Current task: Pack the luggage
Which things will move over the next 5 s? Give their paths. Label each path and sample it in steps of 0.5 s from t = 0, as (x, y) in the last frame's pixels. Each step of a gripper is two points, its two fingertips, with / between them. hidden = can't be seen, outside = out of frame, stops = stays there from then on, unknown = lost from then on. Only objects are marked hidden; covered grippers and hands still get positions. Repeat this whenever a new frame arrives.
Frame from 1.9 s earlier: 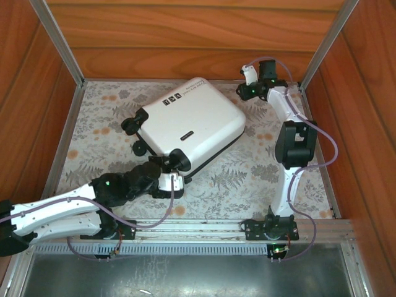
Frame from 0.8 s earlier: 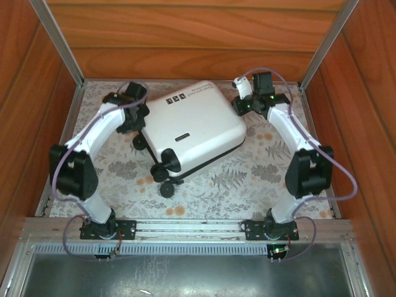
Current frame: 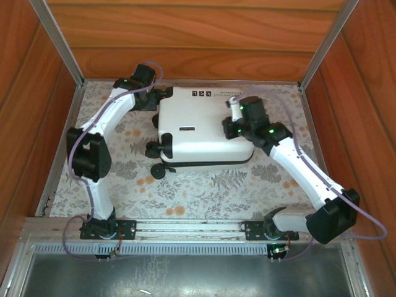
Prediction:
white hard-shell suitcase: (203, 129) (203, 129) (194, 128) (187, 126) (185, 125) (185, 125) stops
robot's left gripper: (135, 105)/(151, 105) (135, 126)/(150, 125) (143, 110)/(156, 111) (149, 77)/(162, 80) (91, 74)/(113, 71) (99, 138)/(117, 130) (106, 135)/(123, 127) (106, 133)/(123, 125) (104, 118)/(119, 107) (117, 116)/(129, 103) (125, 112)/(135, 99)
robot's right gripper: (223, 123)/(226, 122) (252, 131)/(256, 131) (243, 139)/(247, 138) (206, 166)/(210, 163) (213, 154)/(223, 149) (201, 176)/(211, 170) (201, 172)/(206, 169) (210, 170)/(210, 170) stops

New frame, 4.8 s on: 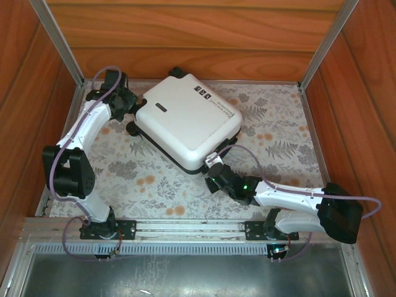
white hard-shell suitcase: (187, 123) (187, 122) (187, 122) (188, 122) (189, 121) (189, 121) (189, 121) (190, 119) (191, 117) (192, 114) (188, 119)
robot's left gripper: (122, 113)/(133, 99) (131, 110)/(141, 98) (131, 105)/(142, 94) (133, 106)/(140, 100) (136, 106)/(142, 101) (135, 106)/(142, 101) (134, 106)/(141, 101) (135, 105)/(142, 99) (135, 104)/(142, 98) (135, 103)/(142, 98) (125, 104)/(138, 97)
robot's right gripper: (209, 172)/(209, 172) (208, 171)/(208, 171) (208, 171)/(208, 171) (210, 170)/(210, 170) (219, 167)/(219, 167) (233, 155)/(233, 155) (239, 144)/(239, 144) (241, 138)/(241, 138) (246, 133)/(246, 133) (246, 126)/(246, 126) (254, 117)/(261, 118)

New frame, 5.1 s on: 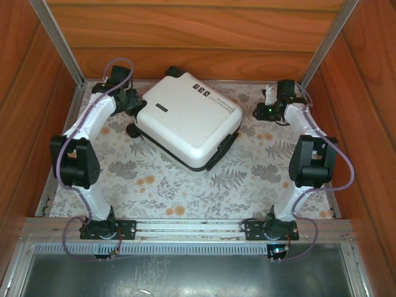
white hard-shell suitcase: (187, 119) (185, 119) (184, 118) (182, 117) (179, 116) (179, 116) (179, 116) (180, 115) (183, 111) stops
robot's left gripper: (116, 108)/(134, 101) (99, 146)/(115, 137) (119, 151)/(130, 143) (129, 128)/(139, 122) (113, 141)/(128, 130) (142, 186)/(153, 173) (169, 173)/(178, 159) (170, 173)/(179, 158) (178, 162)/(180, 157) (177, 160)/(178, 157) (177, 160)/(177, 157)
robot's right gripper: (253, 114)/(259, 115) (236, 104)/(242, 105) (228, 106)/(230, 106) (219, 135)/(220, 135) (215, 141)/(218, 140) (221, 150)/(229, 150) (223, 153)/(232, 152) (224, 156)/(233, 155) (223, 160)/(231, 158) (216, 160)/(226, 156) (209, 162)/(216, 159)

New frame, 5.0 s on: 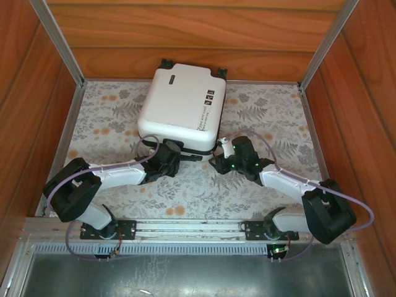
white hard-shell suitcase: (183, 111) (179, 114) (176, 116) (174, 116) (174, 116) (174, 116) (173, 117) (168, 119) (168, 119) (168, 119) (172, 118)
robot's left gripper: (177, 160)/(177, 157) (167, 162)/(168, 159) (162, 165)/(163, 162) (160, 165)/(161, 162) (159, 164)/(159, 162) (159, 165)/(159, 162) (157, 166)/(158, 163) (151, 167)/(154, 162) (150, 158)/(163, 153) (42, 128)/(64, 114) (74, 146)/(91, 135)
robot's right gripper: (209, 162)/(216, 159) (212, 156)/(212, 156) (203, 167)/(212, 161) (194, 174)/(200, 169) (192, 171)/(198, 167) (191, 169)/(191, 169) (203, 162)/(204, 162) (208, 153)/(219, 149) (240, 143)/(258, 144) (250, 142)/(273, 142) (253, 138)/(275, 138)

